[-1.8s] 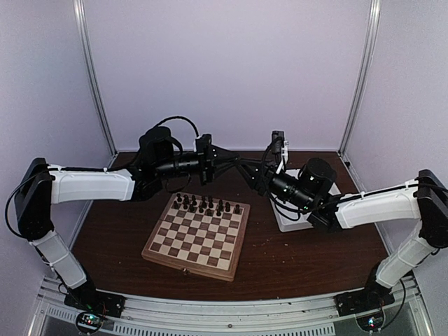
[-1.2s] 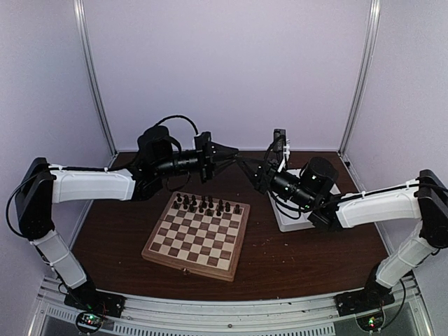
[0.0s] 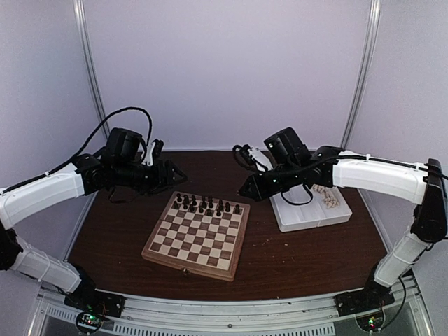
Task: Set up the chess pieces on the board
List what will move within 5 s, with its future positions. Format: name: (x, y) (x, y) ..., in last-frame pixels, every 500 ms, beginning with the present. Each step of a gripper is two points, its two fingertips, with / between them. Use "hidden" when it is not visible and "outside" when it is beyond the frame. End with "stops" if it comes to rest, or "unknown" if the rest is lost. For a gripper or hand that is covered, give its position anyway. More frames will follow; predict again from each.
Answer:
dark chess pawn: (240, 192) (235, 204) (229, 209) (228, 212) stops
robot's left gripper: (173, 185)/(187, 178) (151, 182)/(174, 180) (146, 179)/(170, 178) (145, 181)/(169, 181) stops
robot's right gripper: (241, 192)/(243, 192) (235, 205)/(237, 204) (230, 210)/(232, 209) (230, 214)/(232, 213) (230, 215)/(231, 214) (229, 215)/(231, 214) (228, 216)/(233, 213) (228, 215)/(231, 213) (227, 215)/(231, 212) (224, 215)/(232, 211) (223, 203)/(232, 198)

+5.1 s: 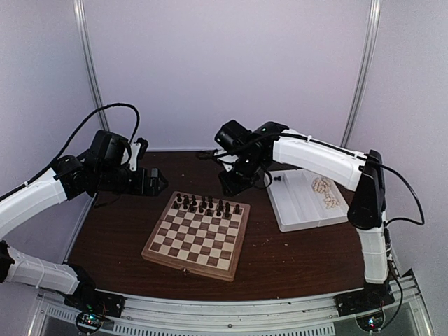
dark chess pawn: (277, 178) (277, 178) (277, 178) (277, 178) (277, 178) (277, 178) hidden hidden hidden (236, 207) (224, 204)
robot's left gripper: (142, 183)/(167, 184) (139, 186)/(165, 187) (144, 188)/(169, 189) (145, 187)/(170, 188) (146, 186)/(171, 187) (147, 185)/(172, 185) (147, 184)/(172, 185) (148, 184)/(173, 185) (157, 189)/(179, 188) (170, 201)/(188, 203) (190, 200)/(201, 223)
robot's right gripper: (226, 194)/(234, 190) (270, 180)/(276, 178) (275, 174)/(282, 172) (277, 174)/(285, 173) (274, 180)/(284, 179) (274, 178)/(282, 178) (275, 176)/(281, 176) (280, 180)/(287, 180) (269, 190)/(276, 189) (232, 211)/(239, 211) (223, 207)/(229, 210)

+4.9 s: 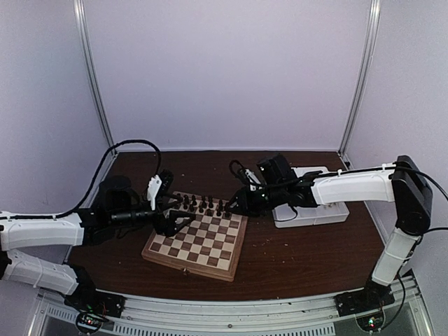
dark chess pawn: (227, 207) (220, 199) (215, 195) (212, 193) (214, 201) (218, 219) (218, 238) (218, 242) (218, 242) (218, 242) hidden
robot's left gripper: (183, 200)/(195, 216) (207, 188)/(215, 213) (215, 186)/(221, 207) (217, 189)/(220, 199) (218, 196)/(219, 199) (217, 219)/(218, 222) (221, 239)/(222, 243) (216, 234)/(220, 248) (196, 206)/(206, 227) (160, 191)/(184, 205) (155, 194)/(179, 207)
robot's right gripper: (225, 210)/(230, 212) (216, 199)/(222, 203) (213, 194)/(217, 199) (210, 191)/(214, 197) (210, 194)/(217, 202) (224, 213)/(234, 216) (227, 214)/(237, 217) (229, 218)/(240, 220) (222, 228)/(234, 225) (214, 237)/(226, 232) (213, 243)/(224, 237)

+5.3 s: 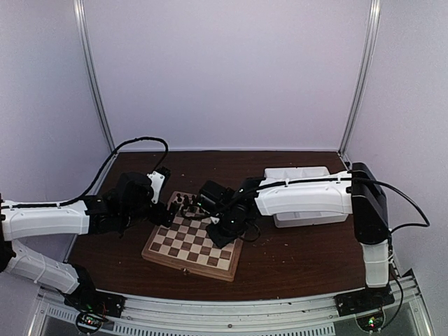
robot's right gripper: (215, 242)/(224, 237) (218, 242)/(222, 239) (222, 234)/(225, 232) (239, 208)/(242, 207) (239, 203)/(242, 202) (237, 209)/(239, 208) (236, 214)/(238, 213) (234, 215)/(240, 213) (234, 215)/(242, 211) (252, 187)/(270, 180) (289, 176)/(315, 166)

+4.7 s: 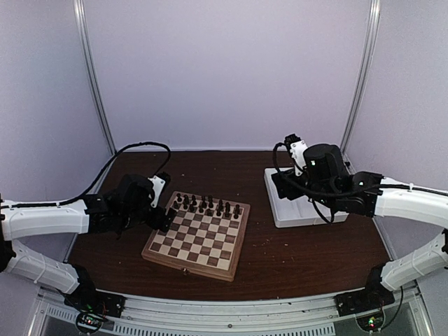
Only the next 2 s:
robot's left gripper: (151, 199)/(176, 213) (129, 184)/(155, 191) (106, 178)/(131, 182) (101, 185)/(125, 188) (107, 194)/(128, 197)
robot's right gripper: (272, 177)/(296, 168) (310, 173)/(336, 165) (347, 188)/(372, 189) (331, 192)/(355, 191) (334, 181)/(358, 181)

